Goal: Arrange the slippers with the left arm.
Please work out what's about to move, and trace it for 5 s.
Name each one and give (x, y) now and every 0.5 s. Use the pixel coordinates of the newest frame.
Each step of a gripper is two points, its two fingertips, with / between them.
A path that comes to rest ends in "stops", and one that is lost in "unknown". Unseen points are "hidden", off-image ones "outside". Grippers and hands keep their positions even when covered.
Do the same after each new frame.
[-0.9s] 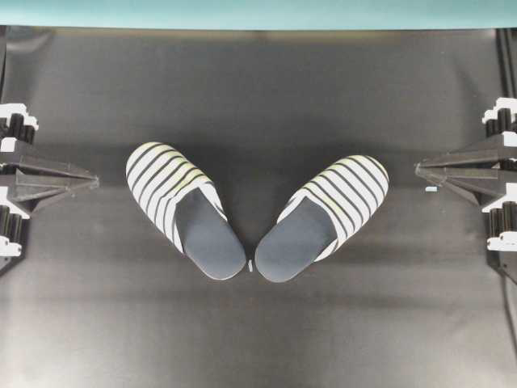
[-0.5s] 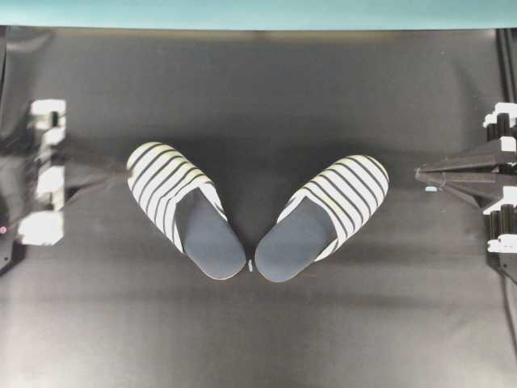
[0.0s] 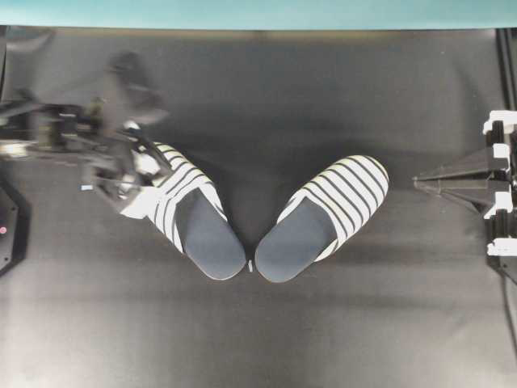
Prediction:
striped slipper: (184, 209) (186, 209) (187, 209) (189, 209) (208, 197) (217, 195) stops
robot's left gripper: (169, 157)/(174, 167) (171, 157)/(196, 197) (175, 161)/(197, 197) (187, 170)/(190, 175) (218, 152)/(219, 158) (229, 159)/(230, 164) (229, 164)/(229, 169) (230, 156)/(232, 185) (262, 156)/(250, 207) (336, 168)/(309, 214) (348, 188)/(325, 220)

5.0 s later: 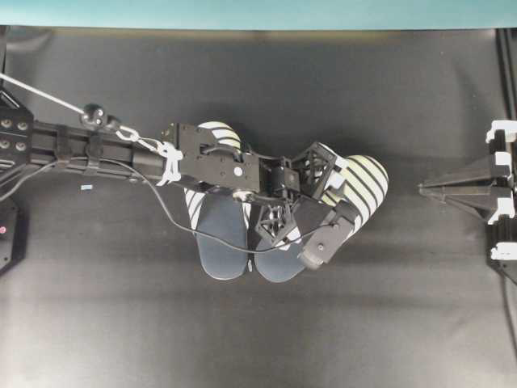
striped slipper: (323, 217) (317, 217) (293, 171) (291, 181) (289, 191) (288, 197) stops
robot's left gripper: (346, 190)/(326, 219) (340, 188)/(339, 193) (302, 143)/(303, 149) (296, 157)/(297, 162) (295, 166)/(296, 171) (290, 149)/(293, 197) (303, 136)/(302, 193) (240, 154)/(235, 215) (186, 150)/(182, 215) (134, 150)/(131, 216) (106, 151)/(101, 218)
robot's right gripper: (427, 193)/(426, 185) (427, 194)/(426, 186) (427, 196)/(426, 188) (428, 196)/(427, 188) (428, 196)/(427, 188) (428, 196)/(427, 189) (428, 197)/(427, 189) (430, 198)/(429, 191) (436, 197)/(435, 189) (445, 192)/(445, 185) (447, 180)/(446, 173)

